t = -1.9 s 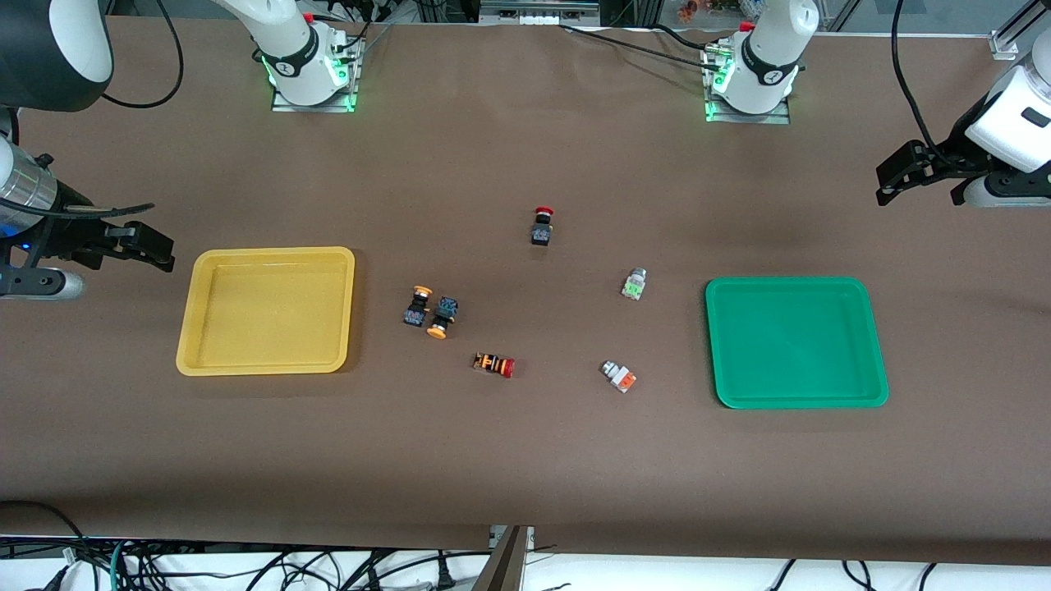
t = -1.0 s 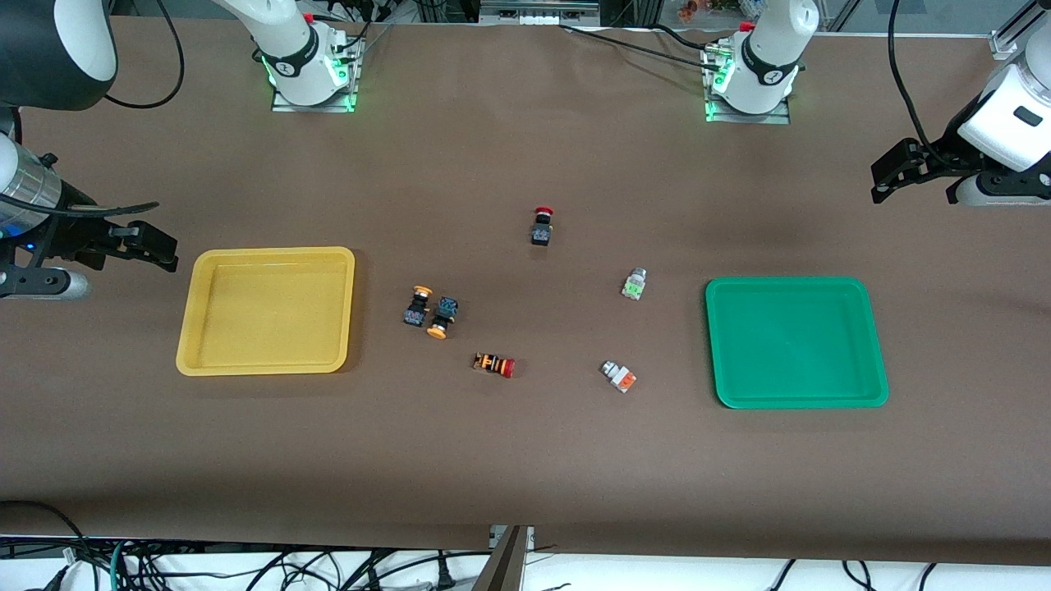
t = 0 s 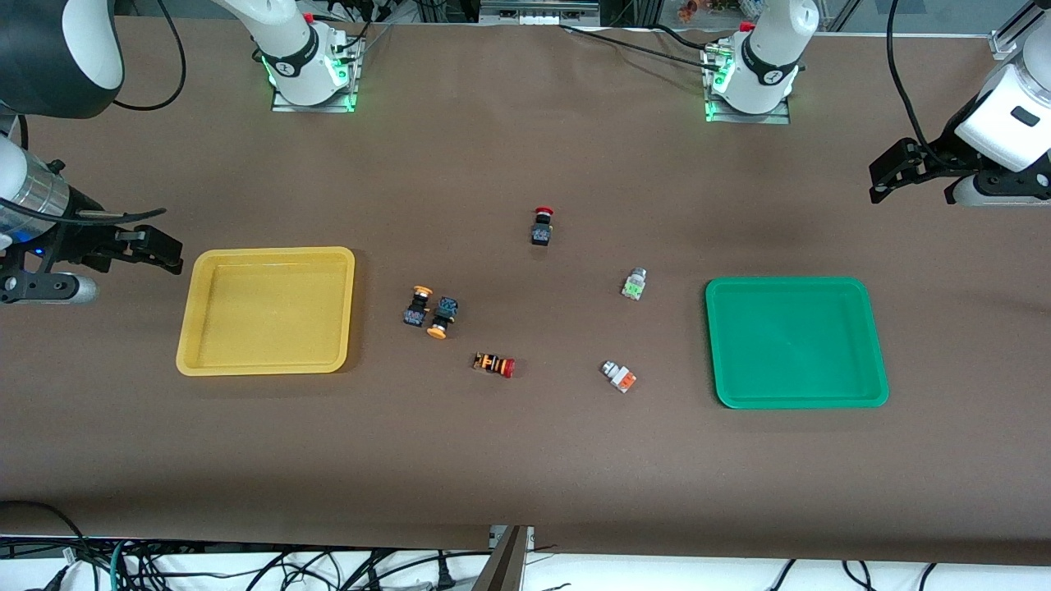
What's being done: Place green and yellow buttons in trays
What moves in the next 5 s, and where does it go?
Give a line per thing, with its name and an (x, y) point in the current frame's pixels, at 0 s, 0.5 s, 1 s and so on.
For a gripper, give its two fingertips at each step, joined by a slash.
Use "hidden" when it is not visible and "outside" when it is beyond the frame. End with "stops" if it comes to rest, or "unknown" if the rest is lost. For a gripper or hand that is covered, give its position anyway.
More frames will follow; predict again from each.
robot's left gripper: (874, 197)/(943, 197) (872, 197)/(941, 197) (872, 197)/(941, 197) (871, 195)/(940, 195) (858, 190)/(926, 191) (859, 188)/(928, 190) (859, 188)/(928, 190) (859, 189)/(928, 190) (858, 190)/(927, 191) (856, 192)/(925, 194) (798, 236)/(859, 242)
robot's right gripper: (110, 266)/(176, 268) (106, 266)/(171, 269) (103, 266)/(169, 269) (102, 266)/(168, 269) (116, 273)/(180, 276) (170, 302)/(229, 303) (270, 318)/(324, 323) (357, 325)/(401, 338) (382, 323)/(420, 339) (391, 320)/(425, 336) (396, 321)/(429, 337)

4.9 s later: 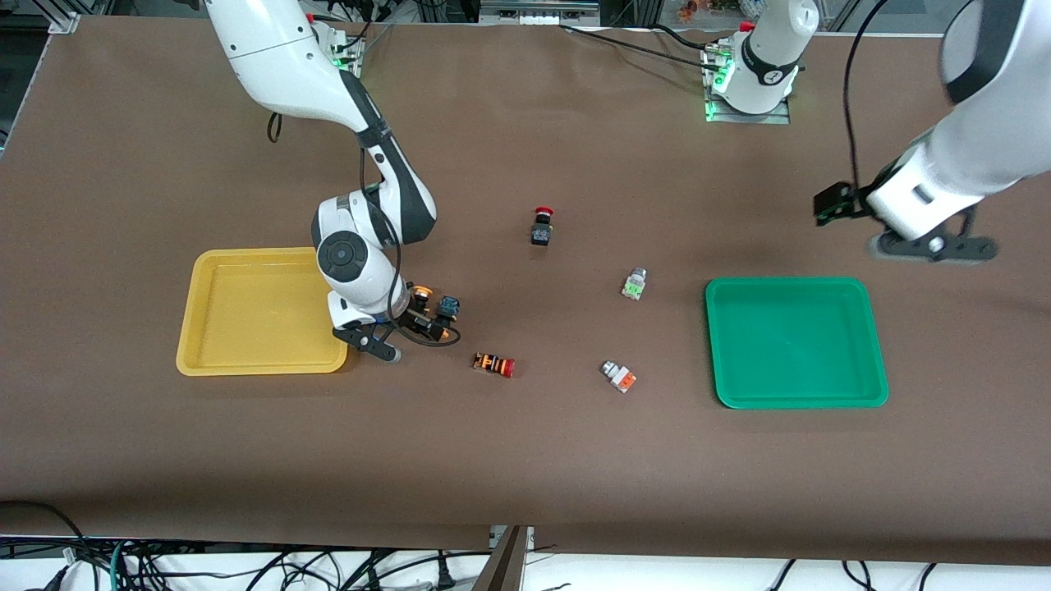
black button with yellow cap: (417, 305) (417, 305) (409, 306) (340, 314) (259, 318) (241, 327) hidden hidden (238, 330) stops
white and green button: (634, 284) (634, 284) hidden hidden hidden hidden hidden hidden hidden hidden (752, 327)
robot's left gripper: (818, 221)/(880, 225) (712, 282)/(764, 294) (643, 287)/(686, 301) (611, 275)/(650, 287) (622, 280)/(640, 285) (681, 293)/(701, 299) (748, 318)/(766, 329) (736, 321)/(767, 340) (678, 327)/(722, 354) (639, 349)/(684, 352) (602, 374)/(637, 350)
robot's right gripper: (396, 321)/(429, 336) (399, 315)/(429, 328) (407, 319)/(424, 326) (327, 334)/(346, 337) (250, 335)/(269, 335) (210, 339)/(243, 338) (276, 341)/(315, 344) (388, 309)/(423, 324) (417, 311)/(447, 333) (435, 308)/(463, 332) (434, 311)/(461, 334)

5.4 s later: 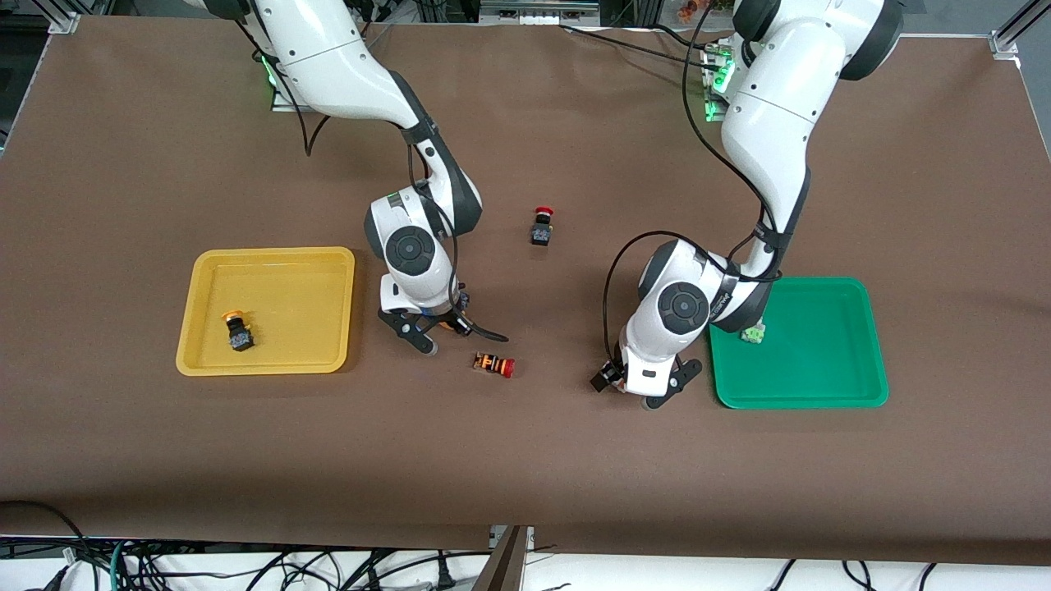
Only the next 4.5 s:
black and blue button with yellow cap: (453, 310) (432, 314) (363, 317) (292, 321) (297, 317) (308, 312) stops
white and orange button: (619, 376) (624, 376) hidden hidden hidden hidden (806, 355) stops
robot's left gripper: (599, 382)/(631, 357) (610, 380)/(627, 367) (652, 366)/(671, 358) (752, 347)/(774, 348) (810, 352)/(830, 357) (801, 345)/(847, 358) (837, 280)/(895, 300) (881, 228)/(951, 238) (871, 214)/(940, 221) (874, 215)/(944, 222)
robot's right gripper: (444, 318)/(459, 330) (425, 325)/(441, 333) (315, 342)/(335, 345) (271, 334)/(294, 336) (248, 331)/(293, 334) (189, 301)/(241, 301) (142, 275)/(198, 275) (72, 230)/(136, 232) (55, 203)/(117, 205) (61, 209)/(126, 211)

